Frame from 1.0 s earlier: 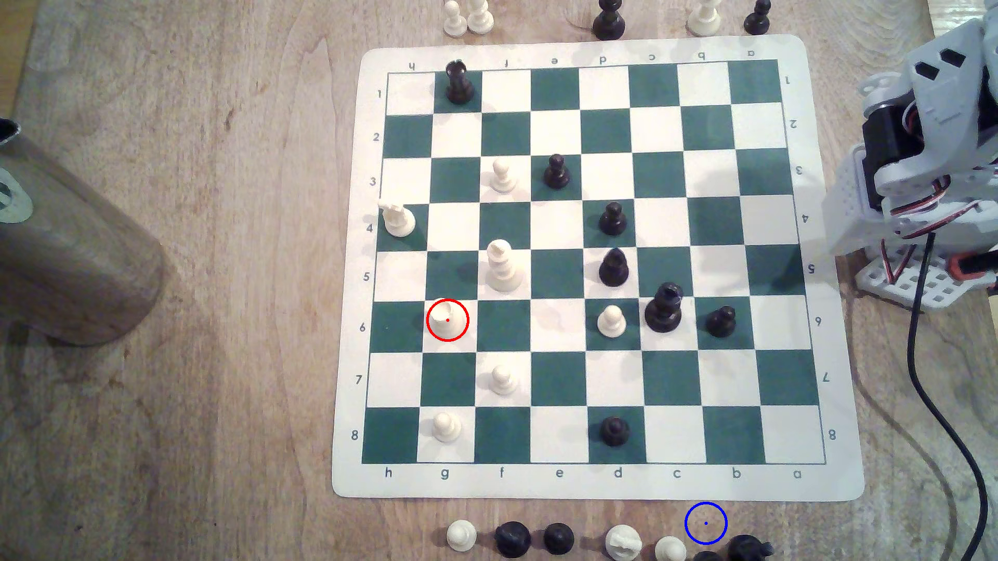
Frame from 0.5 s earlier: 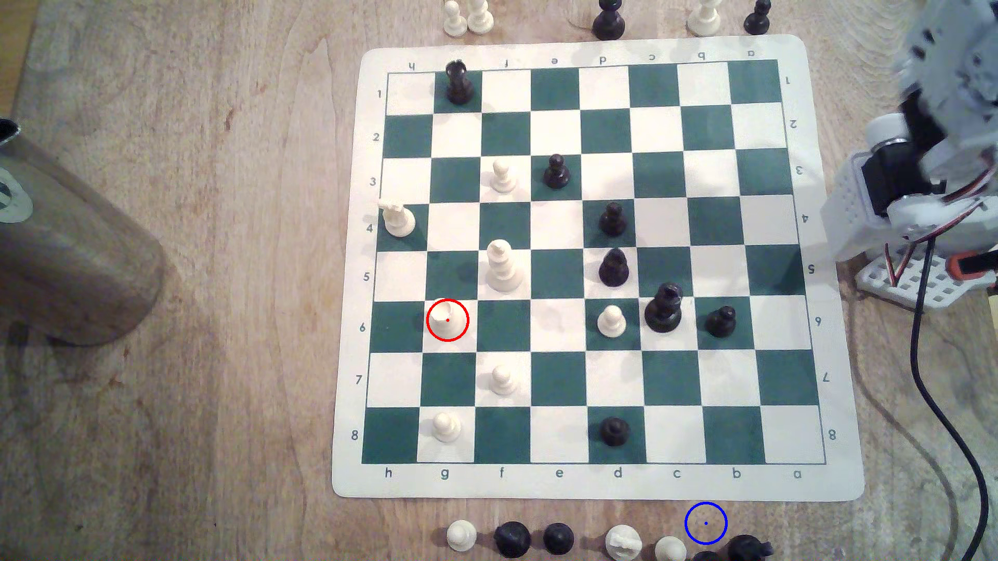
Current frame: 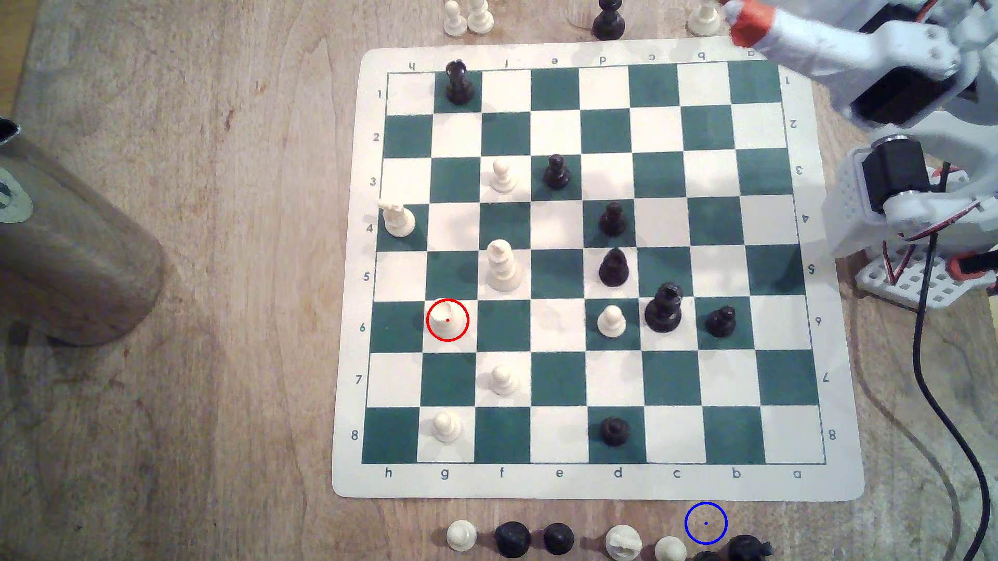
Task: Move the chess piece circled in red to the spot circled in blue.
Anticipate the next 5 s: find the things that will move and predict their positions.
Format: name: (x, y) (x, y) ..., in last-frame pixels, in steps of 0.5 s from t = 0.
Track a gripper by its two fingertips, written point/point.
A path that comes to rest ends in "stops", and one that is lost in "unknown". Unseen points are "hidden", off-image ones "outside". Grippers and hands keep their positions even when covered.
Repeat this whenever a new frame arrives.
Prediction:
white chess piece: (448, 321) (448, 321) (448, 321) (448, 321) (448, 321) (448, 321) (448, 321) (448, 321) (448, 320) (448, 320) (504, 356)
gripper: (701, 42)/(701, 39) (658, 192)/(655, 181) (576, 247)/(570, 227) (493, 296)/(489, 259) (458, 313)/(456, 277) (440, 315)/(440, 282) (434, 320)/(434, 288) (436, 327)/(436, 296) (437, 333)/(437, 306) (438, 332)/(438, 319) (422, 301)/(423, 287)

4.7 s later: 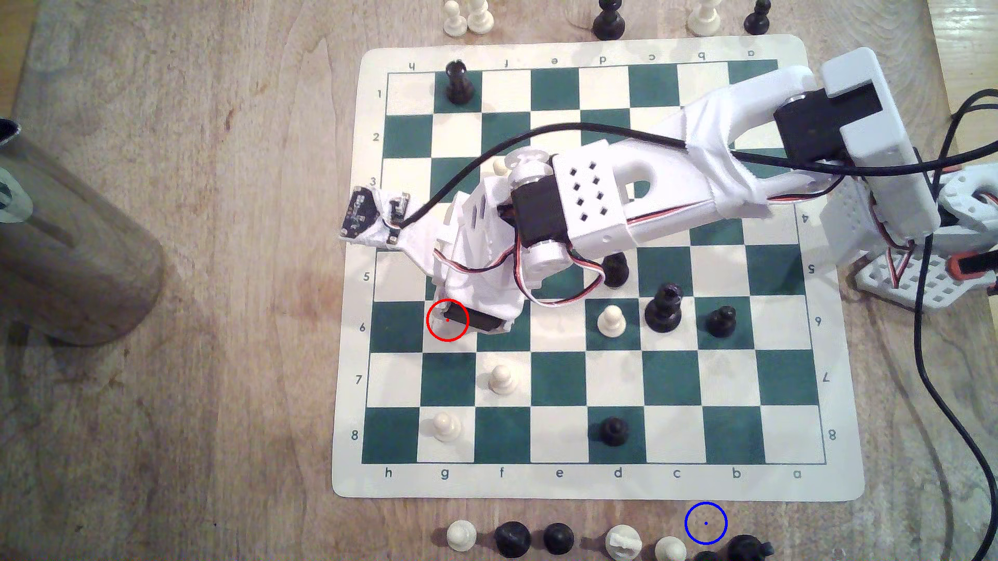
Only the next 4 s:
white chess piece: (448, 319) (541, 380) (635, 441) (709, 489) hidden hidden hidden hidden hidden
gripper: (438, 332)/(438, 319) (439, 314)/(438, 298) (639, 435)/(628, 419) (732, 526)/(717, 514) (735, 555)/(721, 543) (734, 554)/(720, 543) (726, 548)/(713, 538) (715, 540)/(693, 520) (710, 538)/(674, 504)

